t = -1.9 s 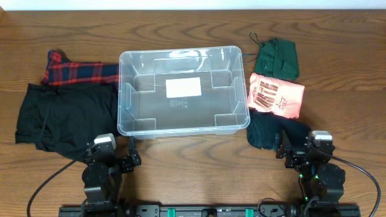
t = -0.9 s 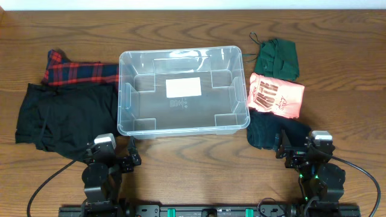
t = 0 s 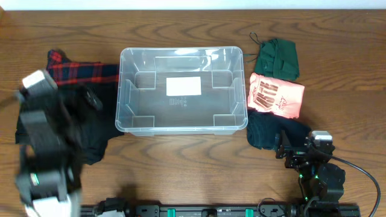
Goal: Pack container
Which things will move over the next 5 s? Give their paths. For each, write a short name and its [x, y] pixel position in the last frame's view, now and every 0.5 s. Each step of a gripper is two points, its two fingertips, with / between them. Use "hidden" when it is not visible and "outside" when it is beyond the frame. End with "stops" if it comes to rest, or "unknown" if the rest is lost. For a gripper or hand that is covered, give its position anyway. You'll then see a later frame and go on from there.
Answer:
folded black pants: [69, 119] [69, 119] [69, 119] [69, 119] [69, 116] [71, 109] [60, 109] [57, 114] [54, 118] stops
robot's left gripper: [47, 104]/[82, 84] [28, 122]/[54, 94] [24, 159]/[29, 126] [51, 157]/[54, 129] [58, 146]/[61, 131] [61, 127]/[61, 126] [17, 91]/[17, 91] [46, 90]/[46, 87] [46, 152]/[47, 124] [39, 161]/[37, 136] [41, 147]/[44, 128]

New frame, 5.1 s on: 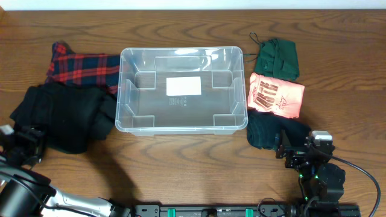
clear plastic bin: [182, 90] [183, 90] [183, 90] [183, 90] [183, 90] [184, 89] [186, 86] stops
folded black pants: [56, 116] [63, 112] [41, 98] [70, 50] [154, 50] [178, 62] [184, 85] [187, 94] stops
black shirt with white tag: [73, 115] [75, 108] [68, 118] [58, 123] stops
robot's left gripper: [46, 140]/[48, 125] [53, 124]/[53, 123] [11, 92]/[12, 91] [52, 53]/[53, 52] [146, 41]/[146, 40] [171, 55]/[172, 54] [180, 77]/[181, 76] [162, 86]/[177, 73] [86, 109]/[106, 86] [46, 147]/[59, 115] [47, 155]/[53, 124]

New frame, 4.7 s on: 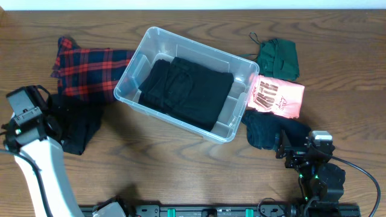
black shirt with white tag: [58, 124] [58, 124] [59, 126] [57, 138] [52, 149] stops
robot's left gripper: [52, 149]/[64, 118] [45, 132]/[53, 104] [65, 132]/[77, 108] [49, 165]/[58, 139] [37, 160]/[39, 132] outside/[6, 110] [39, 96]/[43, 73] [84, 94]/[86, 71] [100, 102]/[103, 78] [97, 109]/[101, 83] [88, 106]/[93, 82]

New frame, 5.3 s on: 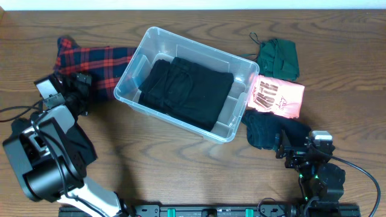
red and navy plaid garment: [93, 71] [95, 66] [96, 61] [89, 57] [108, 35] [178, 61] [184, 92] stops
robot's left gripper: [85, 99]/[90, 76] [92, 83]/[93, 76] [83, 70]/[83, 69] [72, 55]/[72, 54] [87, 32]/[88, 32] [177, 56]/[177, 55] [164, 95]/[175, 85] [152, 83]/[165, 72] [153, 86]/[165, 76] [162, 90]/[172, 80] [152, 77]/[164, 62]

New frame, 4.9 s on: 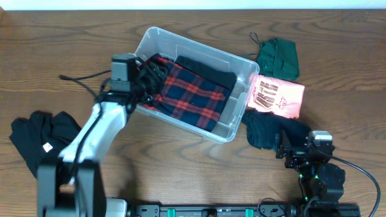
black shirt with white tag: [52, 149] [52, 149] [52, 149] [52, 149] [55, 145] [59, 136] [58, 102] [54, 51] [156, 40] [171, 30] [170, 62]
robot's left gripper: [155, 82]/[166, 69] [95, 86]/[112, 66] [49, 144]/[66, 114] [24, 198]/[23, 165] [30, 187]/[32, 158] [41, 168]/[44, 145] [51, 132]/[51, 131] [52, 54]/[53, 54] [144, 37]/[145, 36] [164, 25]/[165, 24] [165, 69]/[166, 69]

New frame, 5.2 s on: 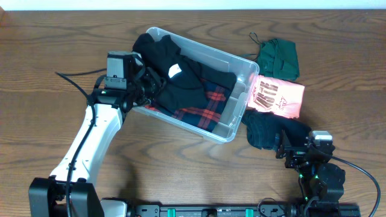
clear plastic bin: [187, 84] [187, 84] [187, 84] [186, 85] [182, 87] [178, 88] [174, 88] [174, 88] [172, 84] [169, 82] [166, 81]
folded black pants: [188, 91] [188, 91] [188, 91] [187, 92] [184, 93] [181, 94] [178, 95] [178, 95] [175, 90] [171, 86] [168, 86]
black shirt with white tag: [169, 75] [172, 73] [173, 73] [173, 74] [168, 74] [163, 75] [159, 76] [158, 77] [155, 74] [150, 73] [148, 72]
red and navy plaid garment: [181, 93] [181, 93] [181, 93] [180, 94] [177, 97] [174, 98] [171, 99] [170, 99] [169, 95] [166, 92] [164, 92]
robot's left gripper: [163, 83]/[165, 82] [157, 64]/[169, 48] [152, 67]/[163, 59] [155, 75]/[169, 65] [124, 91]/[139, 79] [108, 64]/[131, 53] [92, 72]/[119, 72] [109, 88]/[120, 91] [109, 95]/[115, 96] [87, 102]/[115, 97] [36, 67]/[78, 55]

